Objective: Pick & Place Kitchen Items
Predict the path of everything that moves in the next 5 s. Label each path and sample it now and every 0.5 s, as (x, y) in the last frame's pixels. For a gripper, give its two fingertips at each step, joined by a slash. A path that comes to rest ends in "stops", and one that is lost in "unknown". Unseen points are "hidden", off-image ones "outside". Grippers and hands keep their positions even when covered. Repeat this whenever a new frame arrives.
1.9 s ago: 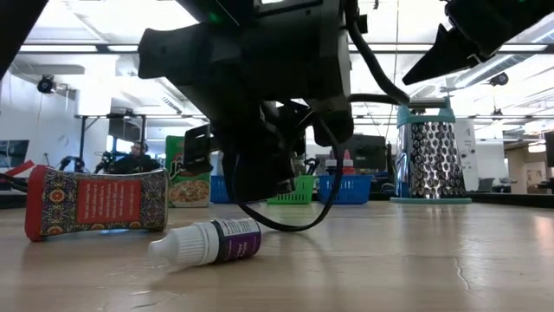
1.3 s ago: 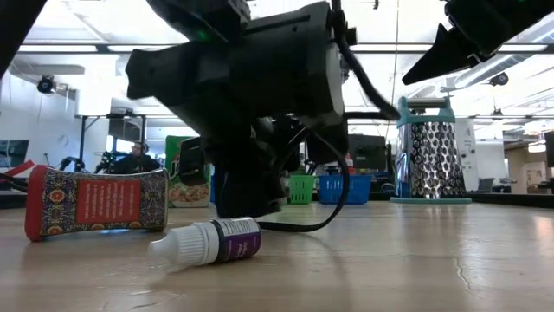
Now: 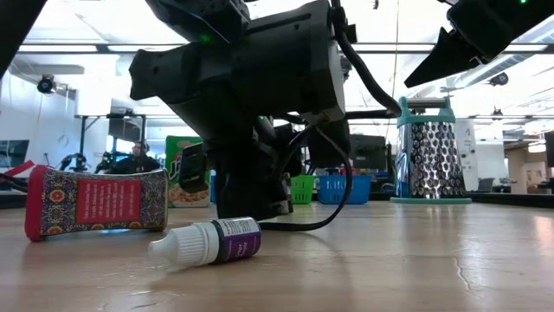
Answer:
robot's left gripper: (285, 180)/(275, 182) (313, 161)/(287, 170) (292, 108)/(267, 126) (238, 92)/(233, 100) (243, 122)/(245, 119) (244, 102)/(247, 92) (238, 77)/(235, 64) (232, 125)/(229, 117) (255, 148)/(257, 144) (235, 183)/(234, 182) (270, 206)/(273, 209)
robot's right gripper: (406, 85)/(406, 85) (406, 86)/(406, 86) (407, 88)/(407, 88) (405, 85)/(405, 85) (405, 85)/(405, 85) (376, 24)/(376, 24) (365, 22)/(365, 22) (353, 43)/(353, 43) (349, 35)/(349, 35) stops

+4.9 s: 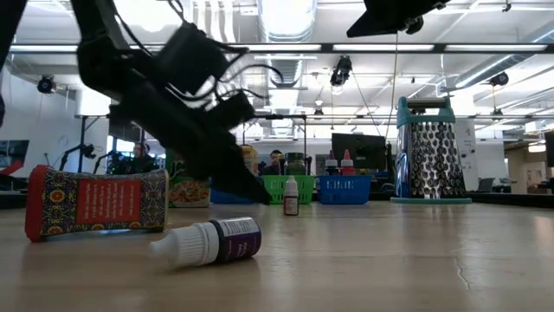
small dropper bottle with red label: (291, 196) (293, 196) (293, 196) (294, 193) (300, 172) (314, 130) (324, 108) (330, 100) (336, 104) (342, 127) (343, 145)
robot's left gripper: (265, 197)/(267, 199) (282, 214)/(287, 217) (285, 215)/(288, 217) (288, 212)/(291, 213) (294, 192)/(296, 191) (306, 145)/(308, 143) (326, 112)/(329, 110) (327, 110)/(330, 108) (298, 132)/(302, 133) (292, 118)/(300, 116) (291, 101)/(299, 98)
robot's right gripper: (347, 36)/(347, 36) (347, 39)/(347, 39) (348, 40)/(348, 40) (348, 46)/(348, 46) (346, 73)/(346, 77) (330, 88)/(328, 97) (326, 83)/(324, 91) (325, 87)/(324, 90) (339, 90)/(339, 91) (343, 122)/(345, 123) (334, 145)/(336, 145)

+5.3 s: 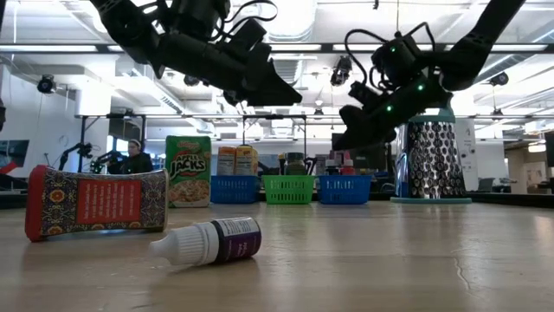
small dropper bottle with red label: (338, 153) (342, 136) (345, 139) (350, 148) (347, 157) (339, 167) (332, 175) hidden hidden hidden hidden
robot's right gripper: (333, 150)/(335, 150) (336, 134)/(338, 135) (341, 137)/(342, 137) (347, 143)/(349, 143) (336, 158)/(338, 158) (323, 174)/(325, 175) (327, 179)/(329, 180) (327, 180)/(330, 180) (326, 180)/(331, 180) (325, 168)/(328, 168) (337, 125)/(337, 126)

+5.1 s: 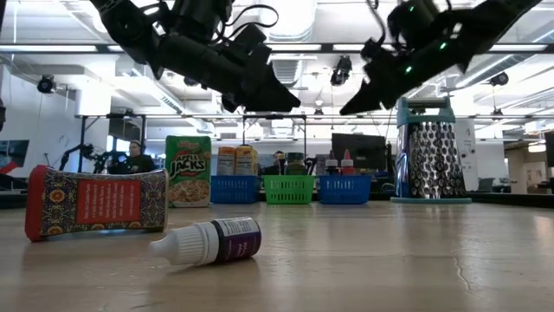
small dropper bottle with purple label: (209, 242) (209, 242) (209, 242) (209, 242) (209, 242) (209, 242) (211, 243) (217, 240) (224, 232) (195, 235) (194, 235)
robot's left gripper: (289, 108)/(297, 103) (276, 94)/(281, 85) (239, 46)/(241, 29) (233, 35)/(235, 18) (231, 14)/outside (228, 25)/(230, 3) (226, 29)/(228, 9) (225, 33)/(227, 11) (219, 57)/(222, 40) (229, 73)/(232, 62) (214, 97)/(212, 85)
robot's right gripper: (338, 116)/(339, 116) (355, 67)/(355, 67) (381, 26)/(369, 31) (352, 29)/(313, 41) (275, 93)/(234, 96) (222, 212)/(190, 192) (216, 246)/(197, 229) (201, 245)/(194, 238) (262, 48)/(259, 49) outside (308, 94)/(302, 101)

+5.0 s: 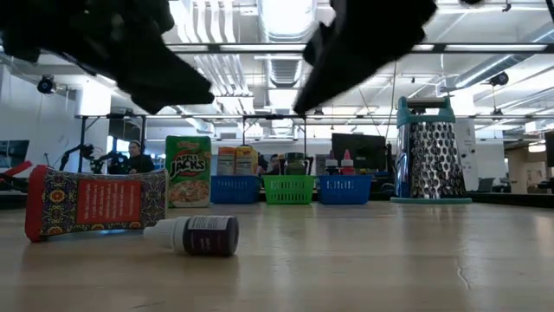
small dropper bottle with purple label: (194, 235) (194, 235) (194, 235) (194, 235) (194, 235) (193, 235) (240, 177) hidden hidden hidden hidden
robot's left gripper: (214, 97)/(212, 85) (201, 111)/(186, 104) (227, 129)/(204, 124) (227, 159)/(211, 158) (223, 225)/(202, 240) (228, 244)/(209, 262) (237, 230)/(228, 238) outside outside outside outside
robot's right gripper: (308, 94)/(302, 101) (352, 135)/(348, 133) (411, 146)/(406, 146) (414, 141)/(410, 144) (410, 140)/(407, 142) (409, 141)/(407, 142) (409, 141)/(407, 143) (392, 105)/(388, 109) outside/(368, 0) outside outside

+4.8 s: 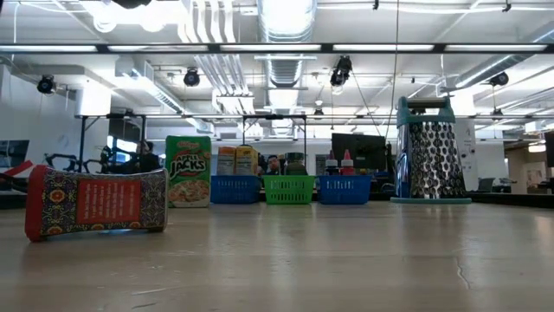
small dropper bottle with purple label: hidden hidden hidden hidden hidden hidden hidden (364, 76) (353, 126) (354, 149) (354, 162)
robot's left gripper: outside outside outside outside outside outside outside outside outside (216, 28)/(222, 13) (216, 37)/(222, 26)
robot's right gripper: outside outside outside outside outside outside outside (376, 76)/(376, 75) (362, 123)/(361, 123) (361, 145)/(361, 144) (358, 158)/(357, 157)

